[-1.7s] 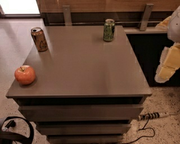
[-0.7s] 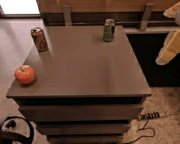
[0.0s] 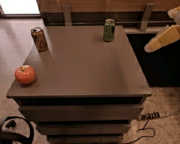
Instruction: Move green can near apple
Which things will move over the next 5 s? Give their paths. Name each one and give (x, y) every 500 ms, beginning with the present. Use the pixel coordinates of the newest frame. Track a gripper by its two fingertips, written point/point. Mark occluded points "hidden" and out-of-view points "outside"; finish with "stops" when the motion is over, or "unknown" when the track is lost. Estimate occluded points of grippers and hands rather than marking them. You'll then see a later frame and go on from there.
robot gripper: (147, 49)/(169, 13) (138, 40)/(164, 11) (131, 35)/(158, 10) (125, 31)/(152, 9) (118, 29)/(145, 9) (115, 29)/(139, 12) (110, 30)/(133, 15) (106, 32)/(127, 18) (104, 34)/(123, 21) (103, 35)/(121, 23) (102, 34)/(118, 24)

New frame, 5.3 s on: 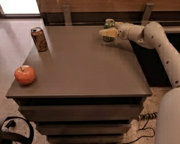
green can: (109, 30) (107, 31) (107, 31) (105, 31) (102, 29) (97, 29) (93, 30) (86, 37) (77, 44) (69, 50) (62, 56)
robot gripper: (100, 33)/(116, 23) (101, 30)/(109, 25) (101, 30)/(108, 25) (99, 30)/(106, 25) (96, 28)/(102, 23) (91, 29)/(98, 23) (87, 30)/(94, 22) (79, 37)/(87, 29) (69, 45)/(78, 35) (62, 51)/(71, 41) (54, 58)/(63, 46)

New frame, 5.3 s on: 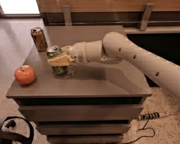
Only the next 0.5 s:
robot gripper: (49, 62)/(58, 50) (49, 66)/(57, 52)

